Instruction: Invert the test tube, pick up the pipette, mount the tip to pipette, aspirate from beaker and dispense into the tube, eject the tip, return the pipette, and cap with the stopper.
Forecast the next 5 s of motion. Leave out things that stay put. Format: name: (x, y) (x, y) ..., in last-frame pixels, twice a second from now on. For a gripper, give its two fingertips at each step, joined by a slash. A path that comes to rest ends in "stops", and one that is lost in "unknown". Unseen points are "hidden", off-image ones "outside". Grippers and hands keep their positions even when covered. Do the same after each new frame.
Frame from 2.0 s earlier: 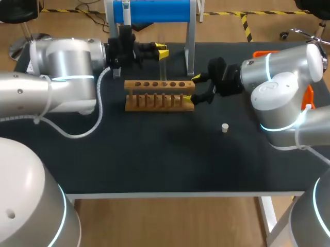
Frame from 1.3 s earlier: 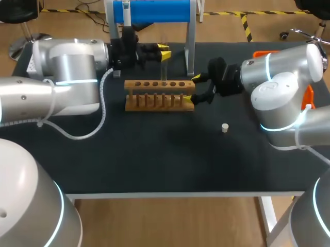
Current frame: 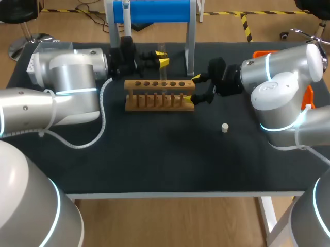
glass test tube: (163, 68) (162, 73) (163, 73) (164, 73) (164, 74) (164, 76) stops
robot's left gripper: (167, 56)/(169, 59) (165, 60)/(166, 63) (166, 61)/(167, 64) (169, 61)/(170, 64) (168, 64)/(169, 68) (167, 63)/(170, 71) (156, 54)/(161, 68) (123, 50)/(131, 61) (116, 52)/(125, 63) (76, 54)/(91, 62) (30, 57)/(51, 62)

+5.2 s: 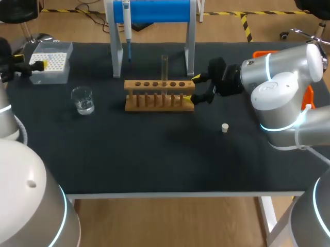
robot's left gripper: (25, 57)/(46, 62) (27, 56)/(48, 60) (24, 58)/(45, 62) (29, 51)/(51, 55) (33, 50)/(54, 53) (36, 50)/(58, 52) (41, 51)/(54, 52) (44, 53)/(53, 54) (45, 53)/(52, 54) (46, 54)/(51, 54) (49, 54)/(50, 54)

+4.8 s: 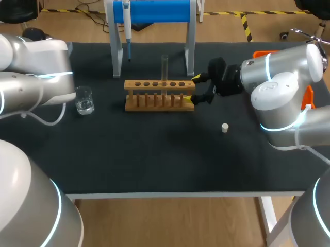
blue pipette tip: hidden hidden hidden hidden hidden hidden hidden (96, 50) (127, 57) (144, 63) (148, 65)
robot's left gripper: (49, 54)/(50, 55) (48, 53)/(50, 53) (48, 49)/(49, 49) (46, 43)/(47, 43) (52, 30)/(54, 30) (74, 34)/(75, 35) (64, 35)/(65, 36) (98, 40)/(98, 42) (132, 48)/(132, 49) (148, 54)/(149, 55) (153, 56)/(154, 57)

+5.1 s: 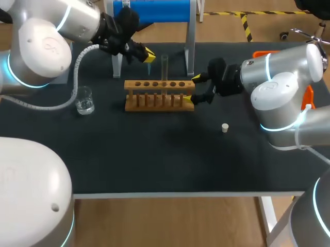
robot's right gripper: (184, 99)/(191, 83) (184, 99)/(191, 83) (184, 96)/(191, 79) (191, 91)/(192, 72) (184, 88)/(182, 67) (167, 84)/(165, 64) (155, 78)/(154, 59) (148, 74)/(147, 56) (145, 75)/(144, 57) (143, 73)/(142, 59) (142, 67)/(142, 65)

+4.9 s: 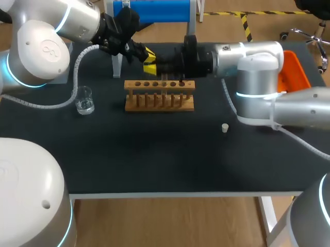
blue pipette tip: (149, 65) (150, 65) (178, 67) (206, 69) (219, 73) (226, 80) (240, 90) (254, 100) stops
robot's left gripper: (154, 56)/(154, 58) (153, 54)/(155, 60) (150, 48)/(158, 66) (150, 48)/(158, 67) (150, 48)/(158, 67) (150, 48)/(158, 67) (150, 48)/(158, 67) (150, 48)/(158, 67) (150, 48)/(158, 67) (108, 44)/(124, 57) (92, 35)/(114, 42)
robot's right gripper: (142, 68)/(141, 64) (143, 67)/(143, 66) (161, 66)/(161, 65) (199, 72)/(199, 71) (210, 73)/(210, 72) (223, 85)/(223, 84) (243, 99)/(242, 97) (247, 101)/(246, 100) stops

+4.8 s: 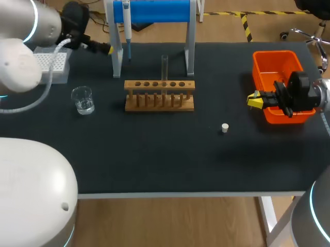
robot's left gripper: (91, 38)/(111, 48) (96, 35)/(118, 42) (107, 30)/(130, 37) (110, 25)/(133, 29) (113, 18)/(137, 22) (115, 15)/(139, 17) (117, 14)/(141, 14) (117, 11)/(141, 12) stops

